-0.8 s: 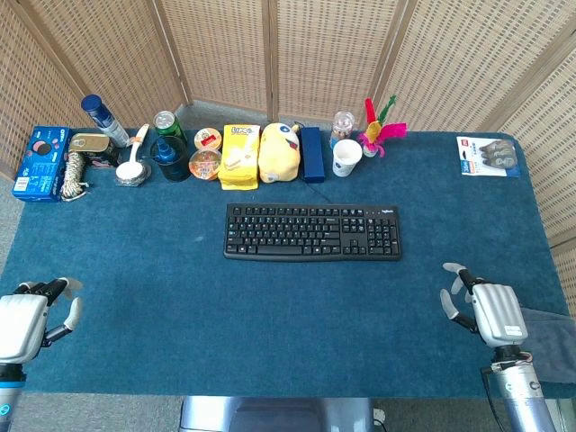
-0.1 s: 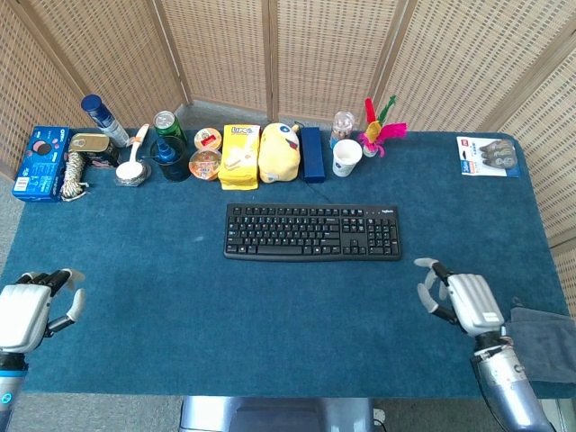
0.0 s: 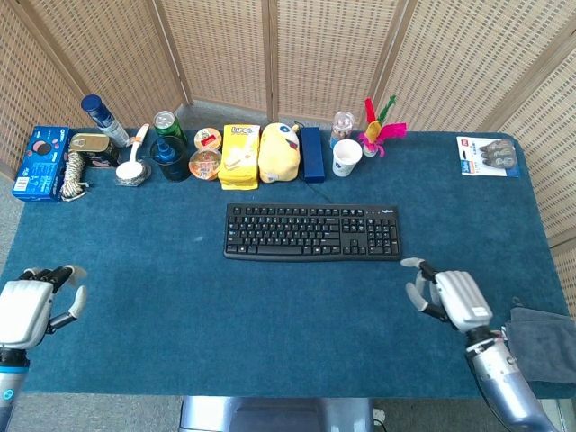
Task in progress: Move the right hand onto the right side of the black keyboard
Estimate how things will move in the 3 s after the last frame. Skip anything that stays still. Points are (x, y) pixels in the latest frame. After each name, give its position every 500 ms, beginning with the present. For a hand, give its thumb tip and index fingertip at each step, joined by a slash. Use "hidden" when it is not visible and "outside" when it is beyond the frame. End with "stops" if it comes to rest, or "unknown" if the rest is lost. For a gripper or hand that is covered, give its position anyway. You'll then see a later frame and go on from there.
left robot hand: (84, 287)/(85, 274) (91, 282)/(92, 269) (95, 280)/(96, 268) (95, 280)/(95, 269) (95, 281)/(95, 269) stops
right robot hand: (408, 284)/(401, 263) (368, 270)/(362, 259) (346, 259)/(344, 254) (341, 255)/(342, 252) (344, 253)/(346, 250) (343, 253)/(347, 251) (345, 247)/(349, 242)

